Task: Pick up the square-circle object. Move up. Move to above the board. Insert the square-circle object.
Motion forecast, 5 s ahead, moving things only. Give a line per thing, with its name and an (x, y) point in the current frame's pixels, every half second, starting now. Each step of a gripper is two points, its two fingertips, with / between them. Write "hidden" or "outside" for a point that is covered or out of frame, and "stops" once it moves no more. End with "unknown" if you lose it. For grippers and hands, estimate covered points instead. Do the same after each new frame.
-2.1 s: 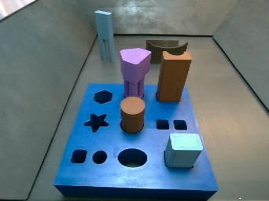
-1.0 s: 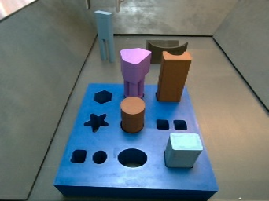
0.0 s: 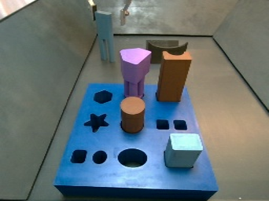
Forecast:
light blue two-legged square-circle peg: (105, 36) (105, 36) (105, 36) (105, 36) (105, 36) (105, 35) (103, 30) (96, 18) (94, 8) (94, 1) (115, 0)
gripper: (123, 25)/(98, 21) (121, 29)/(99, 23) (117, 32)/(96, 25) (116, 33)/(95, 26) (110, 32)/(101, 29) (111, 31)/(102, 28) (109, 24)/(100, 21) (104, 10)/(93, 7) outside outside outside

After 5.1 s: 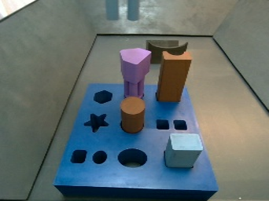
light blue two-legged square-circle peg: (120, 0) (104, 22) (87, 44) (70, 66) (72, 73) (74, 79) (74, 90) (71, 102) (69, 107) hidden hidden
gripper: outside outside outside (95, 61)/(55, 62) (100, 90)/(63, 93) (99, 93)/(65, 95) (92, 87)/(59, 89) (88, 99)/(55, 100) (98, 110)/(66, 110) (88, 114)/(56, 113) (90, 115)/(58, 113)

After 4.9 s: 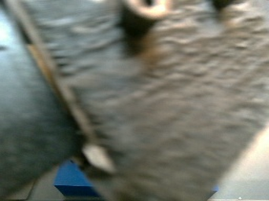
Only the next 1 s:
gripper: (87, 114)/(55, 112) (87, 121)/(56, 118) (97, 138)/(70, 135)

